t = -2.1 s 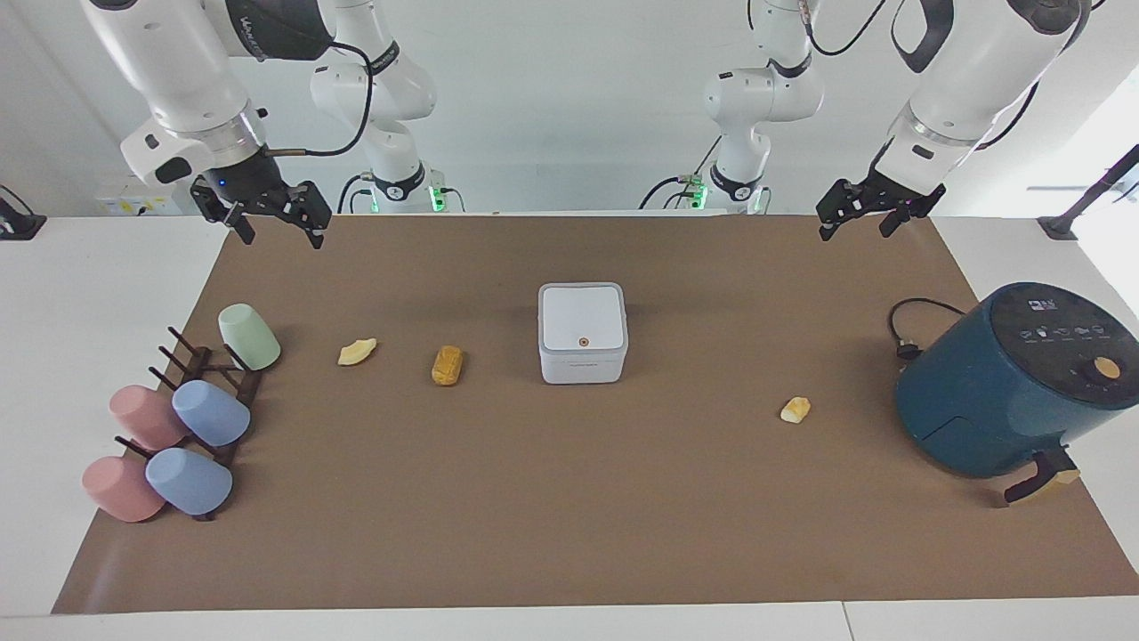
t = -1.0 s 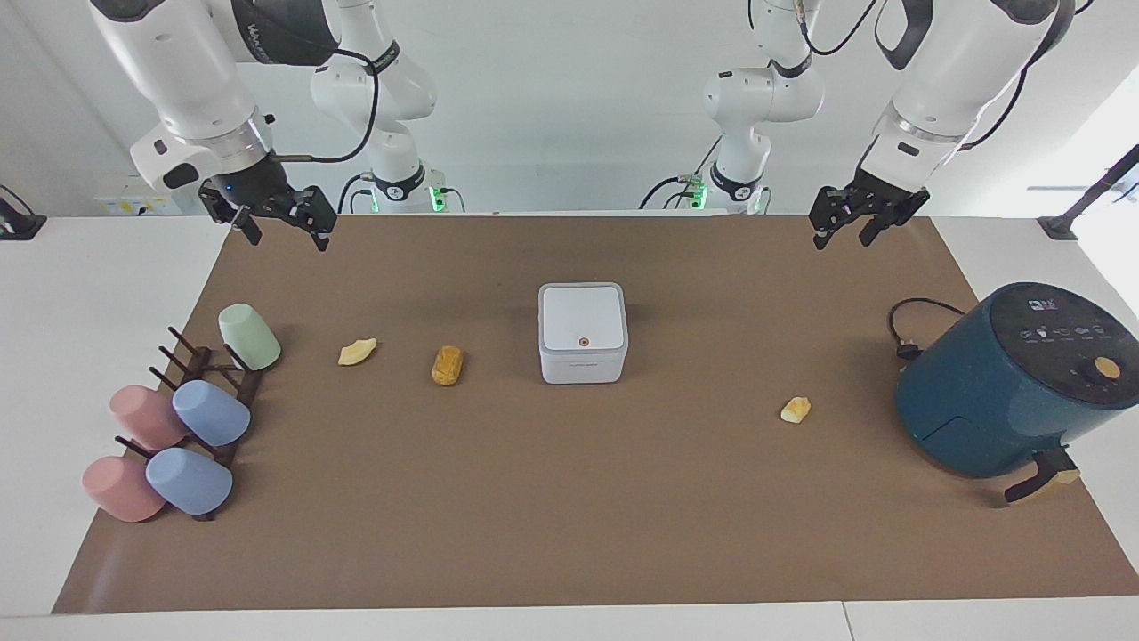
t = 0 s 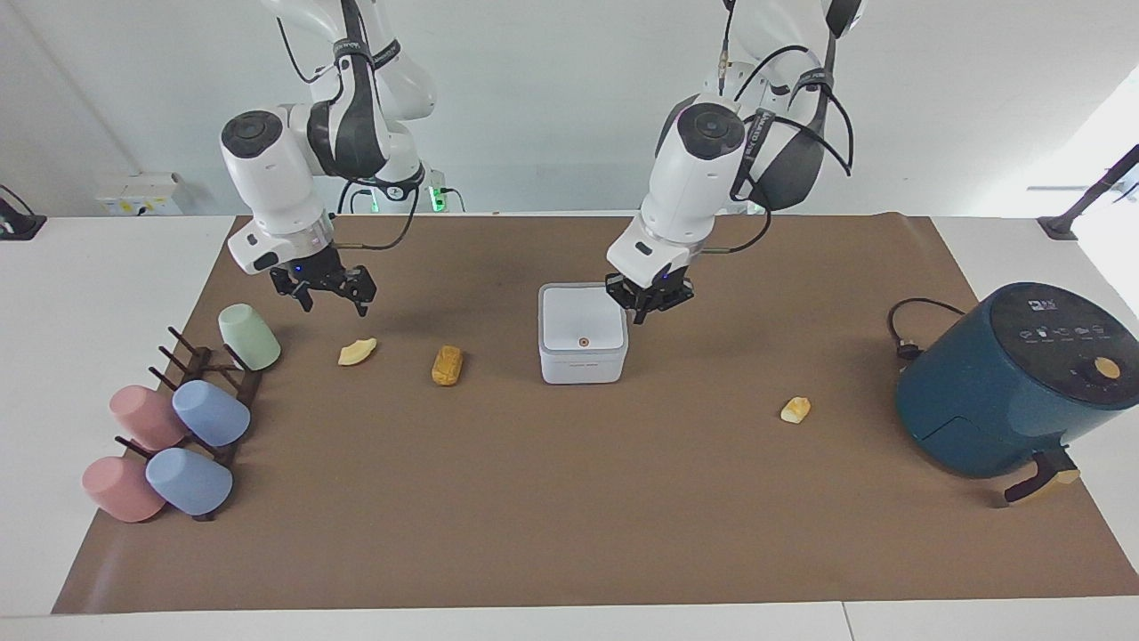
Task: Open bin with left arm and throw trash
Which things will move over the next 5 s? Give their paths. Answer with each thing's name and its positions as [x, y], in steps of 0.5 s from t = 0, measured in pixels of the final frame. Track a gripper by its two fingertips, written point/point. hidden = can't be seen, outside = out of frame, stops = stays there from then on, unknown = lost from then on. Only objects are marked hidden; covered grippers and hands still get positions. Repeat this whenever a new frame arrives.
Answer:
pale yellow food slice: [358, 353] [358, 353] [358, 353] [358, 353] [357, 353] [350, 354] [339, 350] [338, 314] [384, 292] [498, 295] [556, 313]
robot's left gripper: [637, 321]/[637, 321] [598, 339]/[599, 339] [586, 344]/[586, 344] [586, 348]/[587, 348] [586, 348]/[587, 348] [586, 349]/[586, 349] [591, 340]/[591, 340] [645, 308]/[645, 308] [741, 275]/[742, 275] [821, 267]/[823, 267] [818, 246]/[863, 253]
robot's right gripper: [311, 307]/[362, 311] [327, 358]/[375, 361] [338, 365]/[383, 368] [333, 349]/[380, 349] [336, 346]/[382, 346] [352, 351]/[365, 351] [345, 343]/[348, 343] [344, 303]/[347, 303] [392, 283]/[396, 283] [505, 285]/[509, 284] [561, 310]/[564, 309]

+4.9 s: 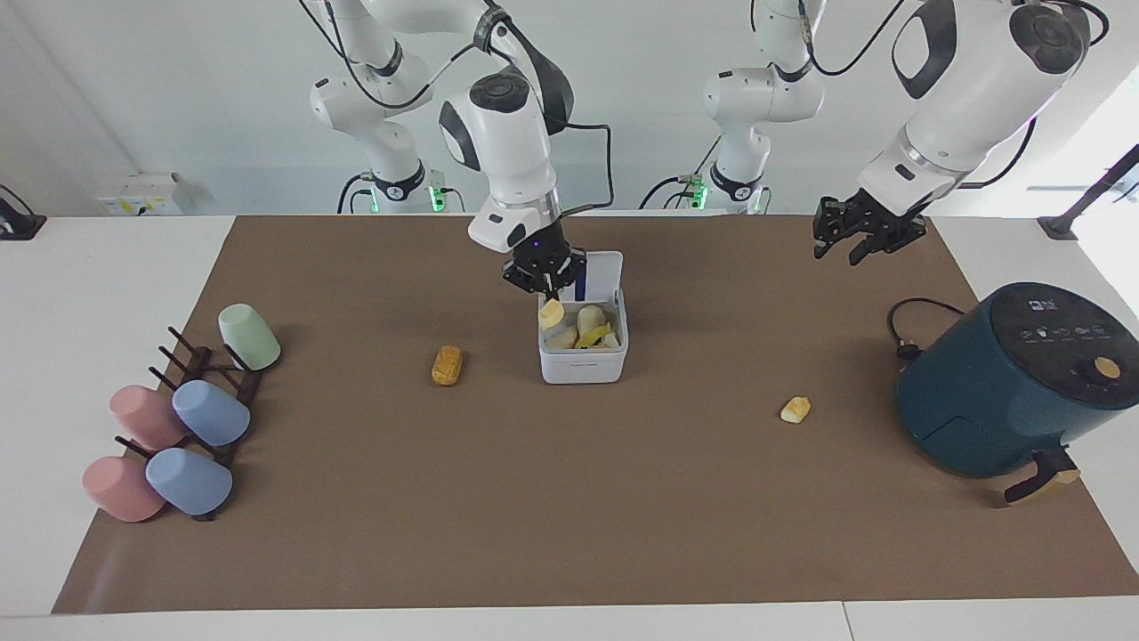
pale yellow food slice: [550, 313] [571, 312] [580, 326] [585, 334] stops
orange-brown food piece: [447, 365] [447, 365] [447, 365] [447, 365] [447, 365] [447, 365] [447, 365] [447, 367] [445, 368] [440, 362] [423, 304]
small yellow-white food chunk: [795, 410] [795, 410] [795, 410] [795, 410] [795, 410] [795, 410] [791, 403] [766, 378] [618, 332] [598, 329] [605, 340]
robot's left gripper: [820, 254]/[853, 260] [817, 233]/[875, 242] [814, 254]/[873, 263] [791, 344]/[845, 355] [777, 393]/[828, 405] [778, 406]/[824, 418] [797, 417]/[804, 418] [765, 379]/[768, 380] [607, 330]/[611, 330] [594, 330]/[598, 331] [583, 308]/[634, 313]
robot's right gripper: [552, 305]/[556, 305] [575, 303]/[578, 303] [579, 303]/[584, 302] [553, 306]/[596, 297] [468, 311]/[522, 308] [396, 327]/[447, 333] [404, 355]/[450, 363] [430, 368]/[473, 376] [436, 370]/[469, 376] [437, 369]/[457, 373] [421, 312]/[442, 314]

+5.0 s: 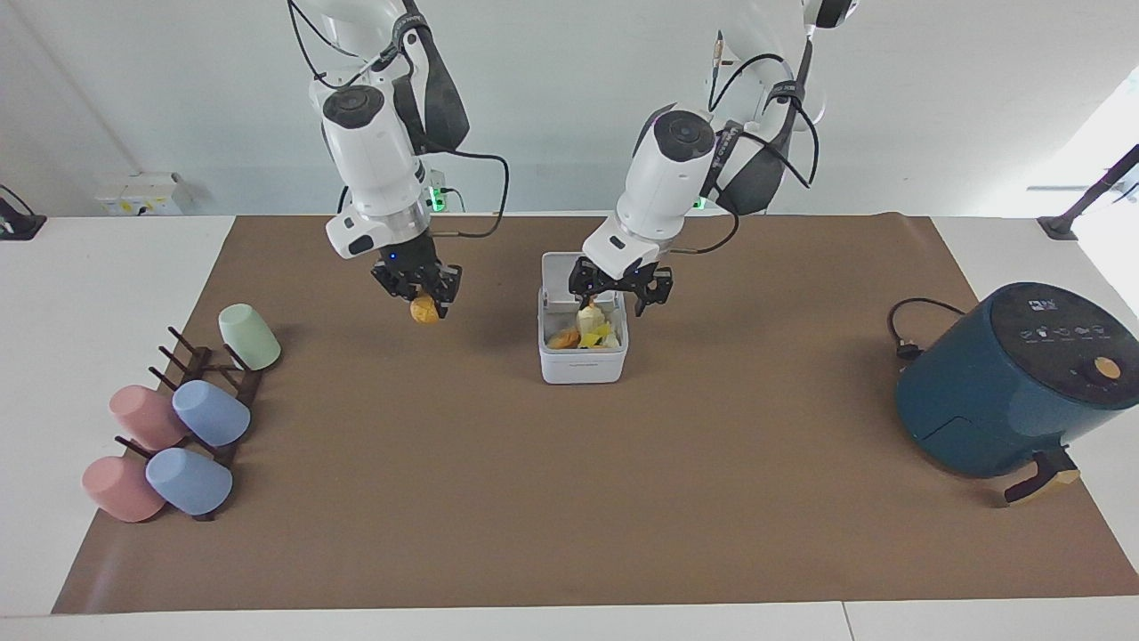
orange-brown food piece: [424, 304] [417, 276] [441, 276] [520, 286] [575, 293] [560, 317] stops
robot's left gripper: [583, 308]/[634, 314] [585, 303]/[637, 308] [608, 307]/[661, 310] [764, 284]/[818, 282] [818, 244]/[877, 243] [828, 239]/[888, 238] [835, 265]/[894, 263] [842, 257]/[899, 253] [836, 246]/[894, 243] stops
robot's right gripper: [421, 313]/[443, 315] [415, 282]/[437, 285] [435, 285]/[458, 286] [526, 297]/[548, 295] [571, 305]/[593, 302] [554, 301]/[604, 295] [481, 296]/[534, 296] [361, 290]/[416, 294] [303, 270]/[360, 277] [282, 245]/[340, 253] [273, 238]/[335, 245]

